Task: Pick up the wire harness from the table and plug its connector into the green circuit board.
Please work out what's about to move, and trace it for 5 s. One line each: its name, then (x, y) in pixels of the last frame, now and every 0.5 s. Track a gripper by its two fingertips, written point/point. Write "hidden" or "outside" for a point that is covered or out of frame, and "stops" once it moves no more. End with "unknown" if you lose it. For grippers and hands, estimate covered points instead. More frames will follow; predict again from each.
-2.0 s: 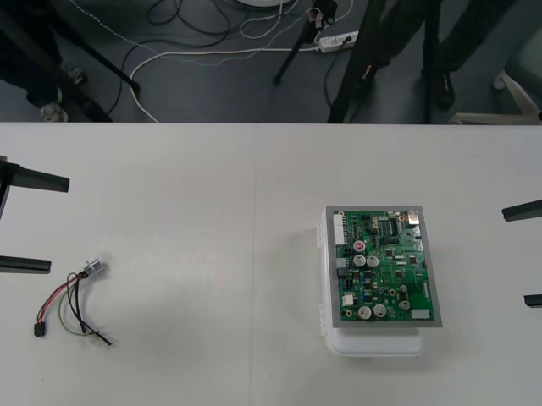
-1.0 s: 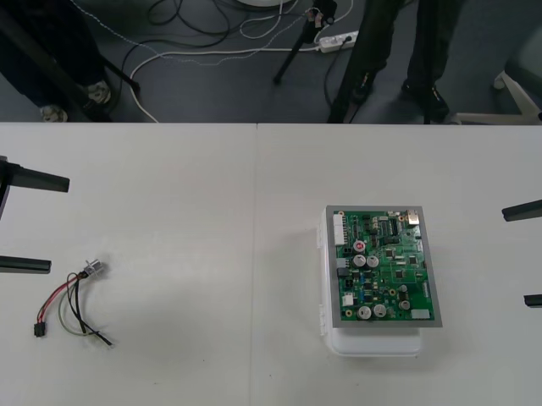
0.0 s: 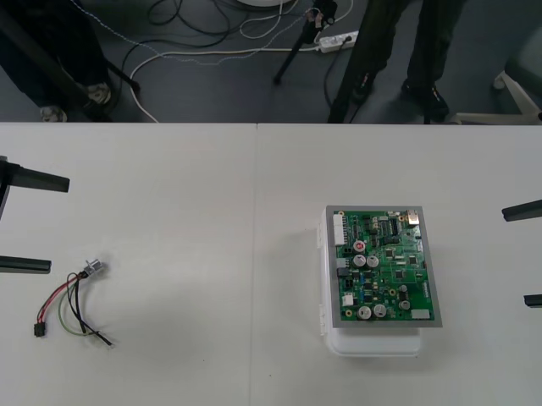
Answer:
robot's left gripper: (45, 265)/(64, 193) (34, 294)/(60, 221) (23, 301)/(53, 231) (2, 315)/(47, 253) (22, 297)/(69, 257) (36, 281)/(83, 257) (49, 244)/(95, 251) (52, 228)/(90, 253) (72, 241)/(103, 271) (64, 257)/(92, 290) (68, 255)/(95, 287)
robot's right gripper: (520, 292)/(502, 218) (520, 292)/(502, 218) (519, 294)/(500, 220) (511, 301)/(494, 229) (517, 296)/(498, 223) (515, 287)/(499, 218) (501, 289)/(486, 222) (493, 283)/(479, 215) (470, 281)/(454, 211) (453, 293)/(442, 223) (457, 290)/(445, 218)

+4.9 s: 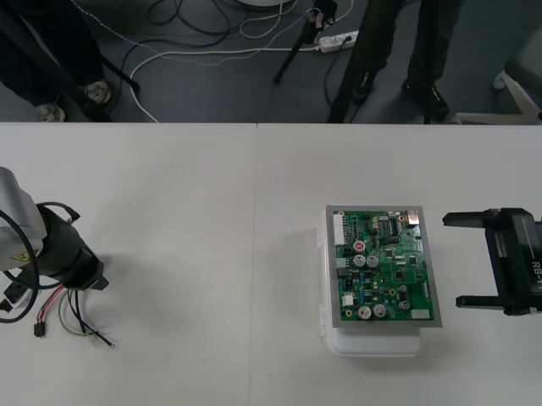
wire harness: (74, 302) (74, 302) (74, 302) (74, 302) (74, 302) (74, 302) (73, 302) (72, 301) (74, 296) (70, 287) (70, 275)
robot's left gripper: (67, 255)/(94, 287) (68, 256)/(96, 286) (68, 252)/(96, 281) (71, 250)/(100, 278) (70, 255)/(98, 283) (72, 260)/(101, 288) (76, 263)/(95, 282) (80, 267)/(90, 277) (77, 266)/(87, 275) (63, 255)/(76, 261) (57, 242)/(73, 244)
robot's right gripper: (455, 291)/(443, 220) (460, 286)/(449, 213) (462, 284)/(451, 212) (465, 282)/(454, 208) stops

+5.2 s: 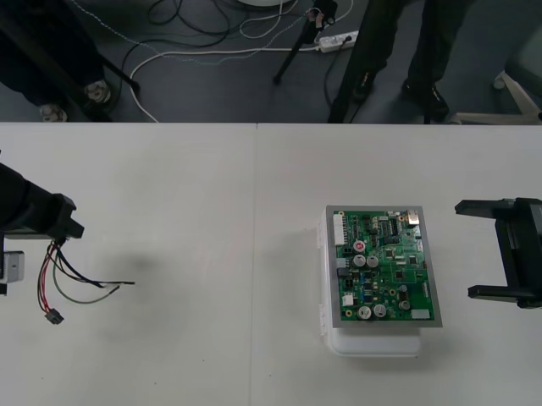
wire harness: (71, 271) (49, 267) (33, 265) (29, 254) (41, 230) (82, 213) (155, 204) (216, 213) (264, 229) (310, 251) (311, 264)
robot's left gripper: (56, 236)/(71, 236) (26, 227)/(41, 221) outside/(2, 219) outside outside (41, 229)/(40, 207) (125, 238)/(125, 216) (189, 255)/(190, 231) (236, 281)/(238, 257) (273, 324)/(279, 300) (279, 366)/(290, 342)
robot's right gripper: (468, 281)/(457, 208) (470, 280)/(458, 206) (470, 280)/(458, 206) (470, 280)/(458, 206) (471, 280)/(458, 206) (471, 280)/(458, 206) (470, 282)/(457, 208) (474, 287)/(459, 211) (476, 290)/(460, 212) (477, 293)/(457, 216) (486, 297)/(462, 218)

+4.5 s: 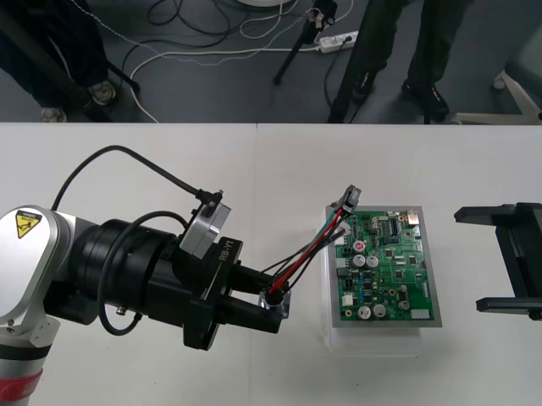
wire harness: (310, 251) (311, 264) (312, 277) (313, 288) stops
robot's left gripper: (273, 324)/(279, 300) (279, 366)/(290, 342) (268, 383)/(282, 359) stops
robot's right gripper: (477, 293)/(457, 216) (486, 297)/(462, 218) (488, 307)/(454, 227) (491, 269)/(441, 197) (472, 231)/(421, 168) (454, 226)/(399, 162) (432, 216)/(373, 148) (401, 238)/(338, 171) (397, 256)/(323, 189) (403, 268)/(321, 197) (413, 270)/(321, 200)

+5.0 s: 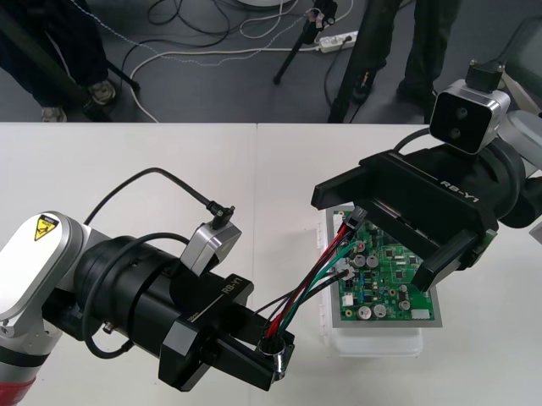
wire harness: (313, 287) (314, 290) (315, 293) (315, 293) (316, 289) (324, 284) (345, 277) (382, 265) (372, 237) (354, 221) (335, 217)
robot's left gripper: (266, 382)/(281, 358) (266, 382)/(281, 358) (266, 382)/(281, 358) (266, 382)/(281, 358) (253, 404)/(290, 342) outside/(292, 340) (241, 359)/(269, 299) (246, 307)/(263, 249) (241, 251)/(249, 197) (242, 239)/(249, 182) (260, 228)/(265, 174)
robot's right gripper: (413, 270)/(321, 200) (411, 272)/(320, 204) (374, 231)/(363, 223) (374, 230)/(365, 223) (374, 230)/(365, 222) (375, 230)/(366, 223) (408, 235)/(399, 228) (430, 230)/(422, 223) (406, 207)/(402, 201) (382, 185)/(381, 179) (359, 188)/(359, 180)

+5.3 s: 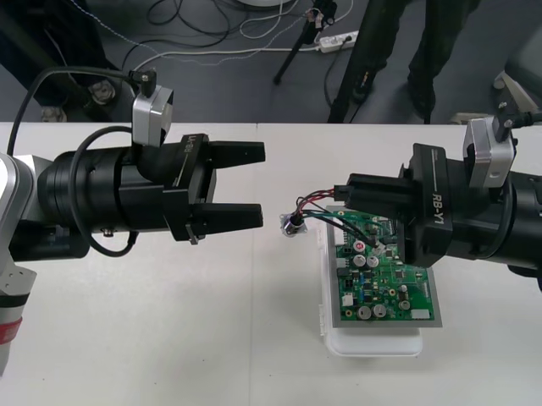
wire harness: (329, 217) (319, 217) (318, 217) (311, 215) stops
robot's left gripper: (257, 217)/(261, 160) (258, 232)/(264, 167) (266, 241)/(275, 174) (280, 225)/(283, 150) (284, 220)/(288, 144) (287, 223)/(291, 145) (297, 230)/(304, 150) (300, 203)/(303, 175) (300, 191)/(301, 190) stops
robot's right gripper: (345, 191)/(345, 184) (335, 193)/(335, 185) (331, 195)/(332, 187) (325, 192)/(326, 184) (324, 190)/(325, 182) (324, 189)/(325, 181) (324, 189)/(325, 180) (324, 188)/(325, 180) (325, 184)/(326, 176) (322, 201)/(328, 160) (319, 224)/(332, 140)

